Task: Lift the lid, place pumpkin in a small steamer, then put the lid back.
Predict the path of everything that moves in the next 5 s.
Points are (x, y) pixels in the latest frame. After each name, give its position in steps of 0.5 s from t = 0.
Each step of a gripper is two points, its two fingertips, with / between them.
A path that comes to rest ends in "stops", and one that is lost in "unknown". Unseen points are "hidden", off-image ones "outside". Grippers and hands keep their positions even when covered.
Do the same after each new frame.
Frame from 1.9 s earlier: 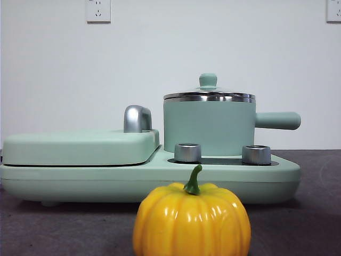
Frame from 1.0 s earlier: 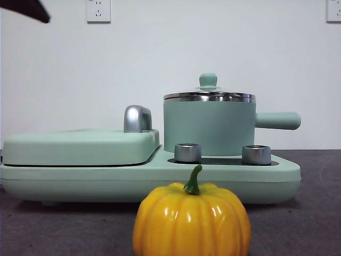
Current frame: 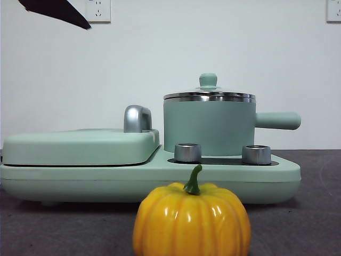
glass lid with green knob: (209, 90) (209, 90) (209, 90) (209, 90) (210, 90) (210, 90) (210, 85) (185, 64) (131, 72) (105, 75) (97, 75)
small orange pumpkin: (192, 223) (192, 223) (192, 223) (192, 223) (192, 223) (192, 223) (192, 223) (192, 223) (192, 223) (192, 223) (183, 226)
left gripper: (90, 28)/(120, 0) (133, 51)/(168, 22) (173, 48)/(209, 21) (193, 60)/(228, 40) (196, 83)/(224, 74) (201, 84)/(219, 83) (202, 76)/(219, 75) (178, 52)/(193, 51) (127, 62)/(141, 61) (99, 66)/(115, 64) (91, 67)/(106, 65)
right gripper: outside outside outside outside outside outside outside (272, 0)/(312, 11) (187, 49)/(250, 90) (143, 158)/(221, 165) (131, 237)/(211, 221)

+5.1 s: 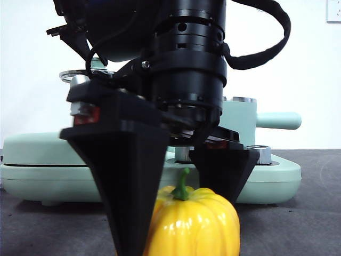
glass lid with green knob: (97, 75) (96, 75) (95, 75) (95, 75) (95, 75) (95, 75) (104, 77) (130, 82) (163, 83) (208, 76) (210, 85)
small orange pumpkin: (179, 227) (173, 147) (200, 91) (207, 101) hidden hidden hidden hidden hidden hidden hidden
left gripper: (91, 67)/(106, 65) (91, 67)/(105, 65) (90, 67)/(105, 66) (90, 67)/(104, 66) (90, 67)/(105, 66) (91, 67)/(105, 66) (99, 68)/(114, 67) (124, 71)/(140, 70) (156, 71)/(173, 71) (199, 65)/(217, 62) (202, 76)/(220, 74)
right gripper: (132, 255)/(210, 235) (134, 156)/(209, 140) (176, 97)/(224, 95) (187, 108)/(225, 106) (187, 135)/(223, 132) (177, 117)/(218, 117) (193, 53)/(238, 64) (242, 0)/(295, 20) outside outside outside

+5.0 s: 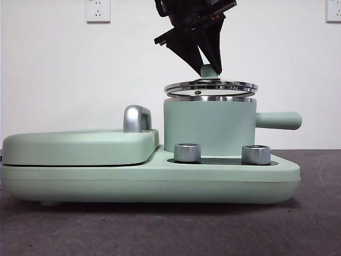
glass lid with green knob: (210, 85) (212, 90) (211, 90) (210, 90) (210, 90) (206, 88) (202, 88) (209, 88) stops
left gripper: (202, 76)/(220, 74) (205, 83)/(222, 81) (202, 84)/(219, 82) (201, 84)/(218, 83) (201, 84)/(218, 83) (198, 82)/(215, 80) (195, 83)/(212, 81) (200, 83)/(218, 81) (201, 85)/(219, 83) (194, 87)/(232, 84) (137, 7)/(170, 3)

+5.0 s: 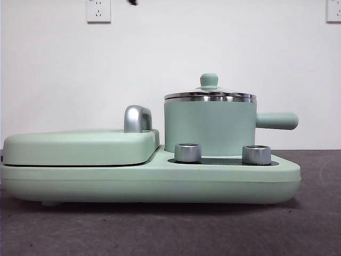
left gripper: (135, 4)/(168, 0) (54, 19)/(82, 0) (11, 31)/(31, 7) outside outside outside outside outside outside outside outside

